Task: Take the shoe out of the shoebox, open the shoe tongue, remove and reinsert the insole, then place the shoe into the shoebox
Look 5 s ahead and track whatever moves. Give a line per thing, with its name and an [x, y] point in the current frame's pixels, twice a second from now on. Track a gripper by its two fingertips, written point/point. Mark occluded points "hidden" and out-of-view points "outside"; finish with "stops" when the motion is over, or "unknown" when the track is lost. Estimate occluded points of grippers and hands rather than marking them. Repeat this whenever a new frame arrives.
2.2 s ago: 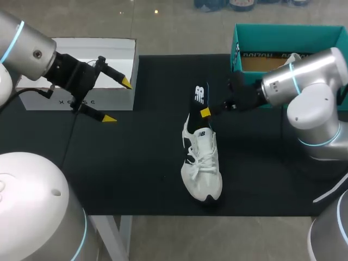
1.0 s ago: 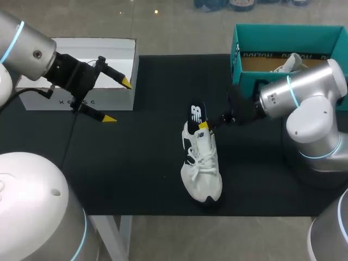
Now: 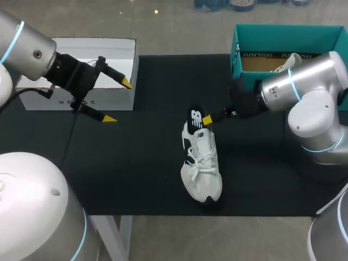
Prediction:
black insole with white logo: [200, 141] [200, 151] [200, 152] [201, 153] [201, 153] [201, 153] [201, 153] hidden hidden hidden hidden
robot's right gripper: [204, 122]/[204, 122] [202, 136]/[203, 136] [199, 124]/[207, 123] [204, 124]/[204, 124] [201, 121]/[208, 121] [188, 114]/[209, 116] [191, 118]/[209, 117] [198, 122]/[199, 122] [198, 131]/[198, 131] [196, 140]/[196, 140] [197, 131]/[197, 131]

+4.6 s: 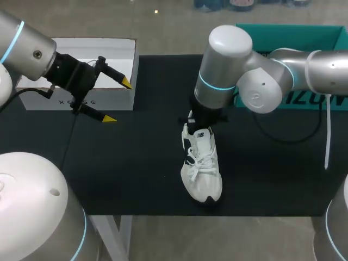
robot's right gripper: [196, 140]/[196, 140] [197, 127]/[197, 127] [203, 121]/[203, 121] [197, 130]/[197, 130] [198, 140]/[200, 140] [192, 138]/[206, 137] [193, 138]/[208, 137] [186, 139]/[212, 136] [183, 134]/[210, 130] [184, 134]/[212, 129] [197, 143]/[204, 141]

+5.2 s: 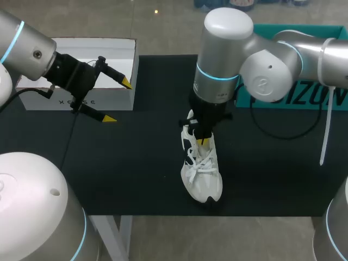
robot's right gripper: [200, 144]/[200, 144] [198, 132]/[198, 132] [196, 125]/[196, 125] [188, 123]/[196, 117] [187, 128]/[202, 115] [187, 128]/[202, 115] [197, 124]/[204, 104] [199, 123]/[202, 103] [197, 123]/[199, 103] [198, 123]/[198, 104] [197, 121]/[197, 108]

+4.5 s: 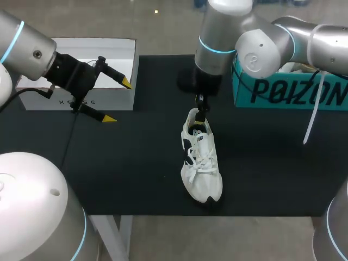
white sneaker: [201, 158] [201, 158] [201, 159] [202, 154] [207, 124] [220, 88] [222, 81] [225, 76] [244, 64] [265, 51] [269, 47]
black insole with white logo: [201, 158] [201, 159] [201, 159] [202, 154] [208, 124] [220, 88] [222, 81] [226, 76] [245, 64] [269, 51] [273, 47]
robot's right gripper: [198, 123]/[198, 104] [197, 121]/[197, 108] [195, 116]/[195, 114] [196, 111]/[196, 109] [208, 81]/[208, 79] [230, 33]/[231, 31] [232, 30]/[233, 29] [235, 29]/[236, 27] [275, 8]/[277, 7] [305, 10]/[307, 10] [305, 11]/[307, 10]

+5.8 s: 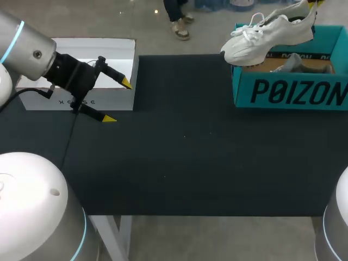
white sneaker: [270, 36] [277, 26] [288, 28] [294, 31] [294, 35] [294, 38] [295, 43] [295, 51] [294, 58] [293, 60] [293, 60]
black insole with white logo: [274, 38] [278, 29] hidden hidden hidden hidden hidden hidden [294, 63] [293, 65] [293, 65]
robot's right gripper: [310, 7]/[313, 7] [321, 2]/[323, 2] [331, 11]/[333, 11] [337, 17]/[339, 18] [336, 24]/[338, 24] [336, 25]/[338, 26] [335, 32]/[337, 32] [336, 42]/[338, 42] [332, 49]/[334, 50] [329, 55]/[331, 56] [328, 54]/[334, 56]

